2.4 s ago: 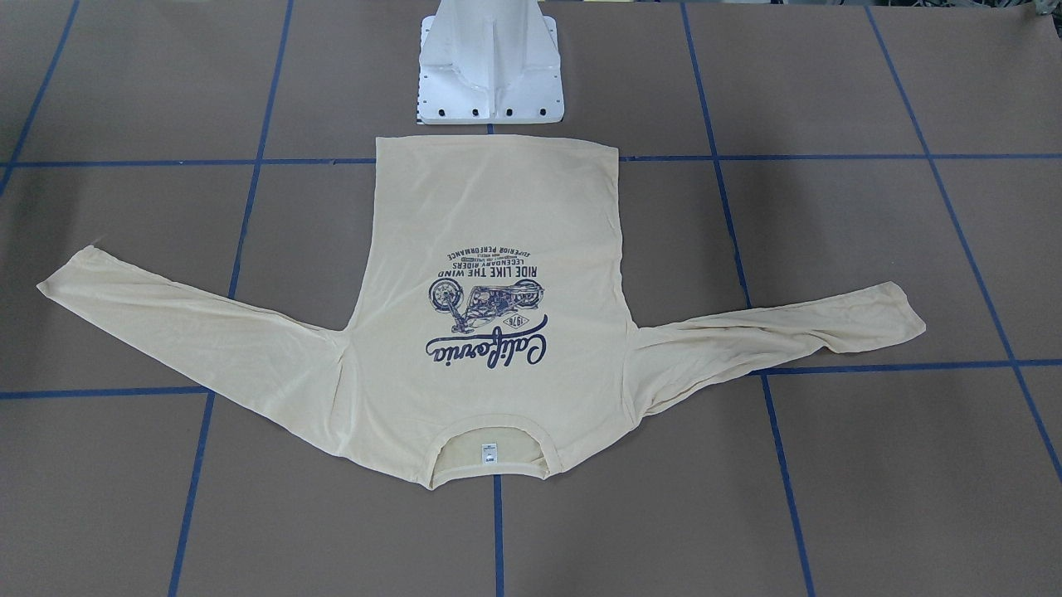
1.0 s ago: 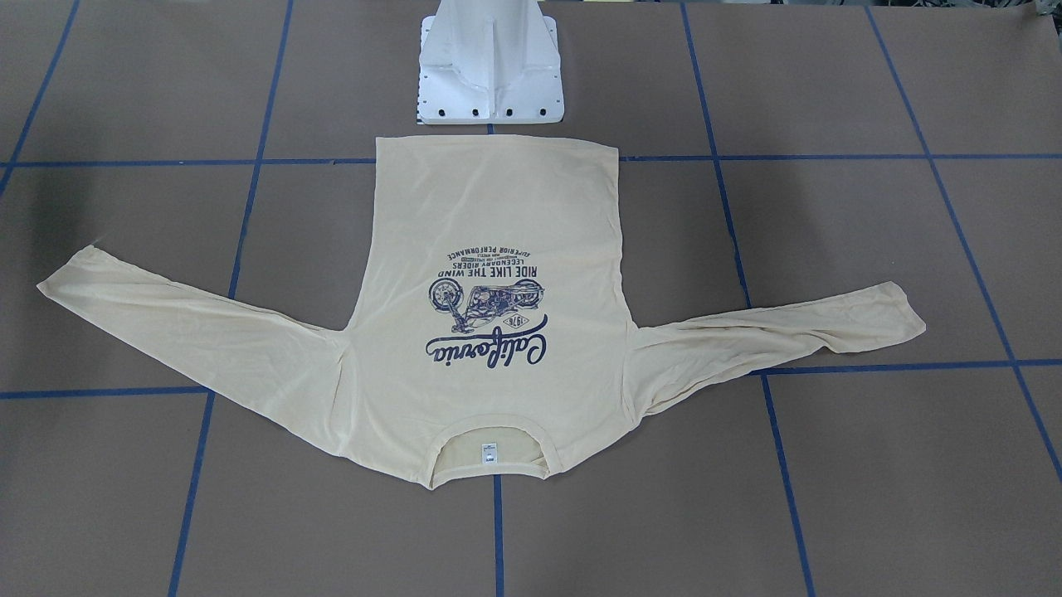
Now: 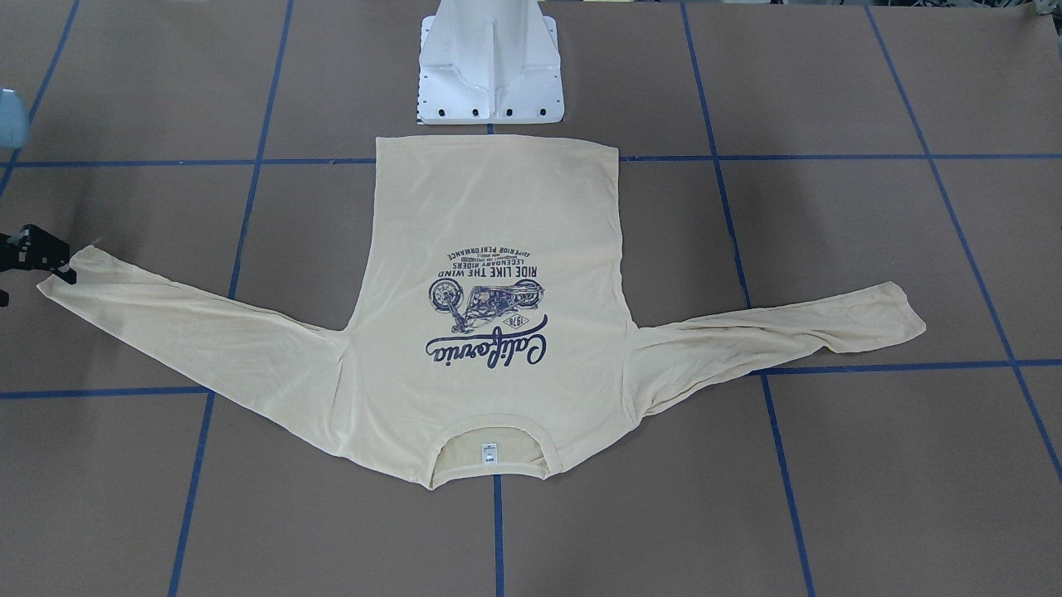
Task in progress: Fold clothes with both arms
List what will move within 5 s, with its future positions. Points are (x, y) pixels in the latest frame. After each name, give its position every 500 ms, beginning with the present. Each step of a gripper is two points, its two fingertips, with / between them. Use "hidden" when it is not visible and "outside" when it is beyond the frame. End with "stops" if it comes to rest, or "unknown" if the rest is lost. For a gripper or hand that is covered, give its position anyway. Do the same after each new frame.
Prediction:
cream long-sleeve shirt: (484, 315) (484, 315) (484, 315) (484, 315) (484, 315) (486, 315) (489, 316) (492, 317) (501, 318) (514, 319) (525, 320)
robot's right gripper: (72, 282)/(9, 303) (73, 281)/(12, 300) (74, 283)/(16, 301) (75, 283)/(22, 299) (68, 286)/(37, 295) (63, 287)/(44, 292) (63, 288)/(62, 288) (104, 290)/(103, 290) (208, 308)/(207, 309) (357, 305)/(356, 306) (547, 317)/(545, 318)

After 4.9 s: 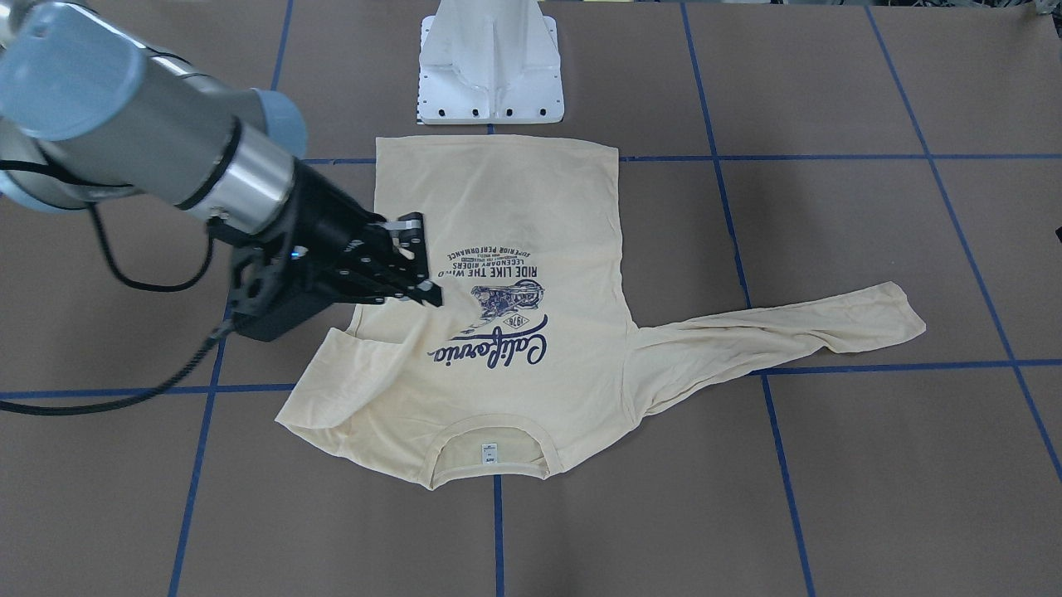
robot's left gripper: outside/(1060, 241) outside/(1060, 244) outside outside outside/(1057, 265) (994, 298)/(940, 296) (936, 300)/(886, 307) (935, 305)/(888, 314) (920, 307)/(881, 313) (912, 310)/(882, 315) (891, 310)/(890, 310)
robot's right gripper: (515, 310)/(513, 310) (579, 343)/(578, 343) (601, 358)/(599, 359) (634, 365)/(599, 374) (613, 354)/(546, 369) (526, 332)/(457, 338) (389, 273)/(317, 278) (318, 242)/(244, 249) (313, 240)/(239, 247) stops

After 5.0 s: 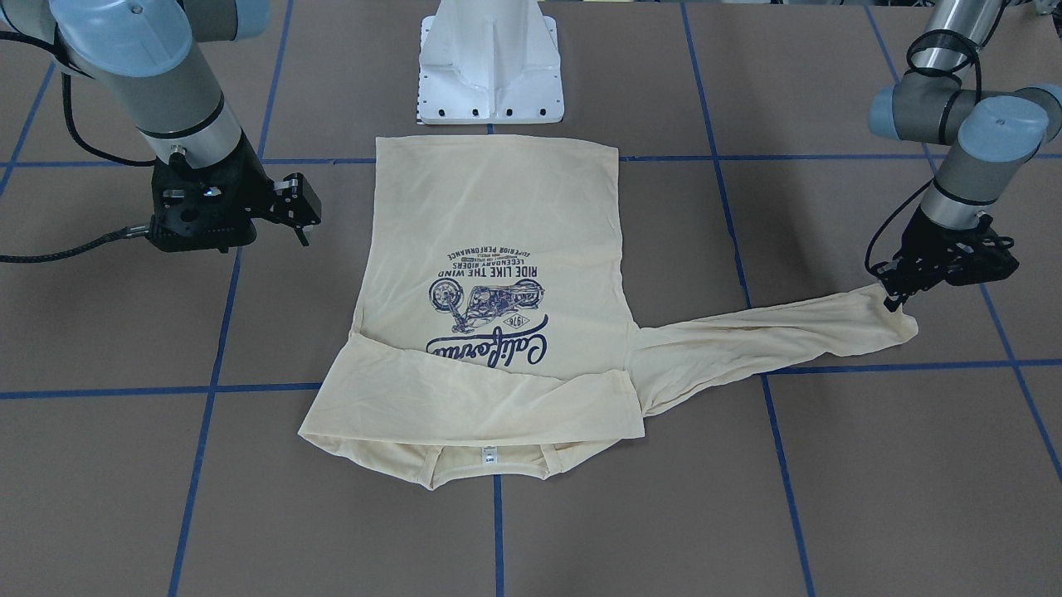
cream long-sleeve shirt: (528, 322) (518, 322) (509, 322) (499, 322) stops
robot's left gripper: (890, 309)/(889, 310) (855, 288)/(855, 288) (754, 290)/(753, 290) (621, 264)/(620, 264) (505, 247)/(504, 247) (477, 299)/(476, 299) (438, 302)/(437, 302) (433, 293)/(410, 291) (444, 287)/(390, 278) (457, 288)/(404, 279) (516, 279)/(466, 273)
robot's right gripper: (305, 242)/(231, 249) (290, 241)/(216, 247) (244, 231)/(172, 237) (222, 229)/(149, 237) (216, 232)/(144, 241) (213, 240)/(143, 249) (216, 249)/(146, 258) (219, 251)/(150, 260) (230, 255)/(161, 266) (253, 257)/(185, 271) (332, 225)/(273, 238)

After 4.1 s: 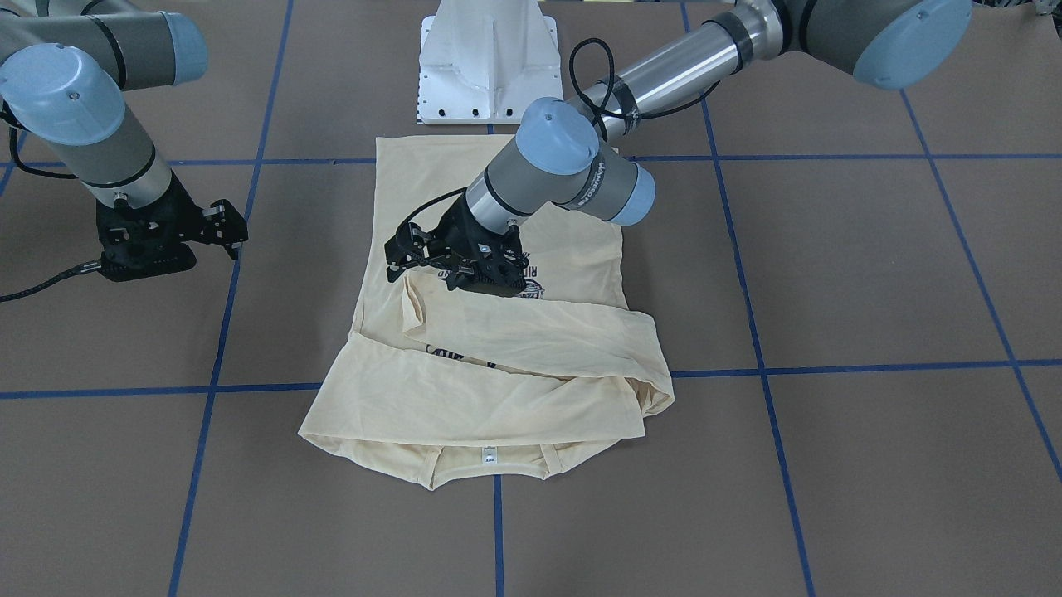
robot's left gripper: (444, 287)/(390, 278) (462, 287)/(409, 279) (526, 277)/(476, 272) (575, 259)/(526, 258) (592, 253)/(544, 252) stops
robot's right gripper: (233, 256)/(164, 268) (263, 256)/(196, 269) (342, 217)/(284, 230) (394, 174)/(341, 183) (405, 152)/(355, 159) (406, 143)/(357, 149) (402, 143)/(363, 147) (402, 140)/(366, 144) (401, 141)/(371, 144) (390, 143)/(379, 144) (386, 142)/(385, 142)

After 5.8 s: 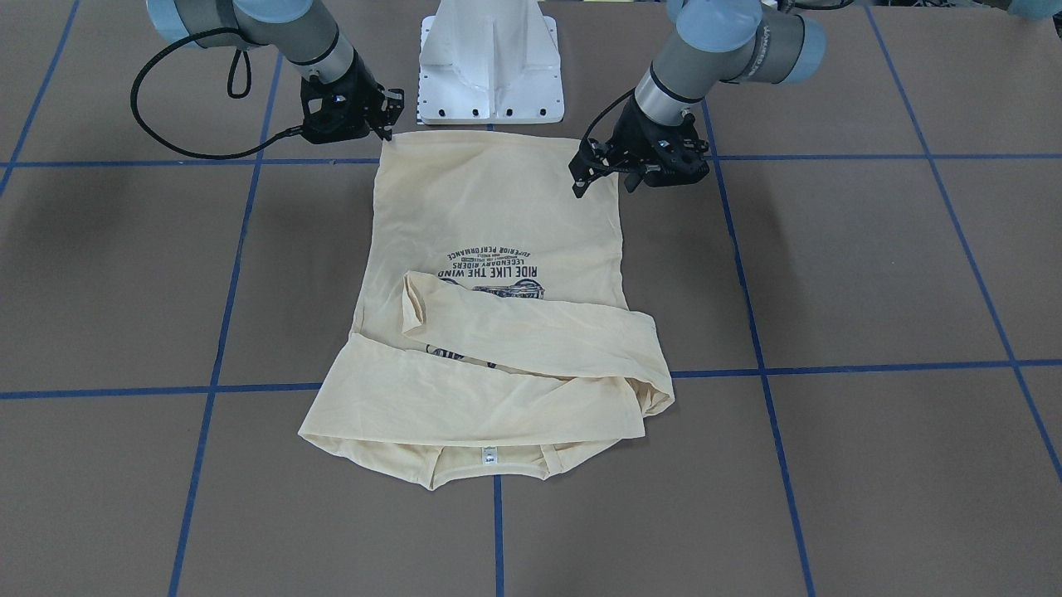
cream long-sleeve shirt: (493, 320) (493, 320) (493, 320) (493, 320) (493, 320) (493, 319) (494, 308) (496, 288) (496, 287) (497, 305) (499, 332)
robot's left gripper: (625, 192)/(577, 196) (635, 173)/(588, 180) (636, 164)/(592, 170) (626, 161)/(591, 166) (615, 161)/(596, 163) (608, 151)/(608, 151) (615, 134)/(614, 134) (607, 116)/(606, 117) (608, 120)/(607, 120) (634, 165)/(633, 165) (665, 217)/(664, 217)
robot's right gripper: (389, 138)/(389, 138) (388, 141)/(387, 141) (388, 141)/(388, 141) (388, 142)/(387, 142) (387, 143)/(387, 143) (386, 143)/(386, 143) (380, 128)/(379, 128) (363, 95)/(363, 95) (354, 99)/(354, 99) (332, 147)/(331, 147) (327, 229)/(326, 229)

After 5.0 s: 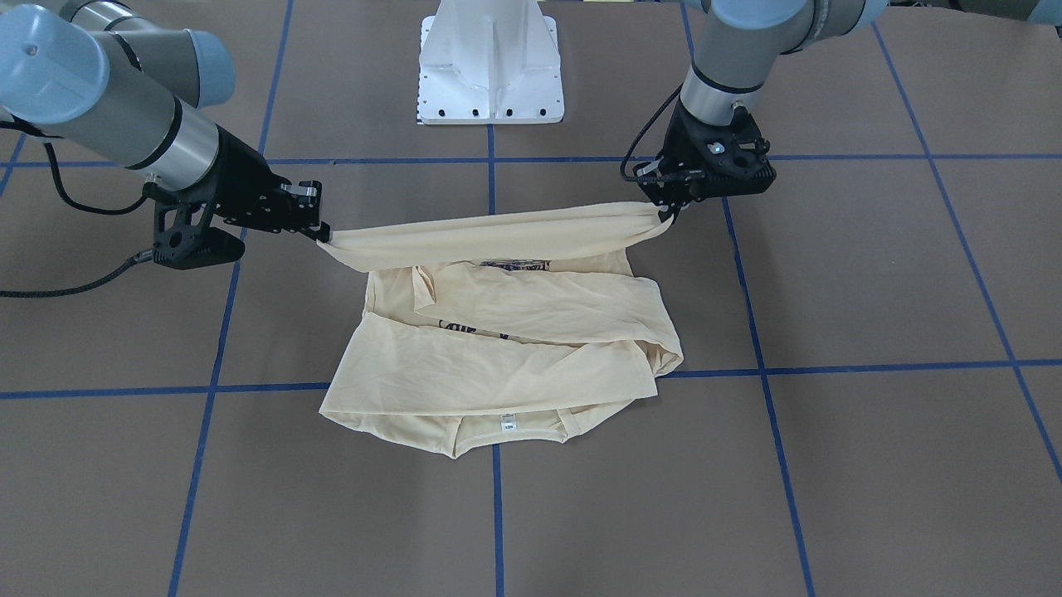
cream long-sleeve shirt: (499, 333) (501, 347) (500, 349) stops
robot's left gripper: (665, 222)/(664, 222) (663, 294)/(662, 294) (660, 328)/(659, 328) (645, 358)/(643, 358) (661, 384)/(660, 384) (672, 394)/(671, 394) (662, 388)/(661, 389) (655, 381)/(653, 381) (657, 380)/(656, 381) (655, 383)/(654, 383) (646, 383)/(644, 384)
robot's right gripper: (327, 234)/(326, 234) (338, 308)/(338, 308) (347, 360)/(346, 360) (352, 386)/(352, 386) (360, 389)/(359, 389) (342, 395)/(341, 395) (332, 406)/(332, 406) (333, 424)/(332, 424) (333, 430)/(333, 430) (340, 426)/(340, 426) (347, 417)/(347, 417)

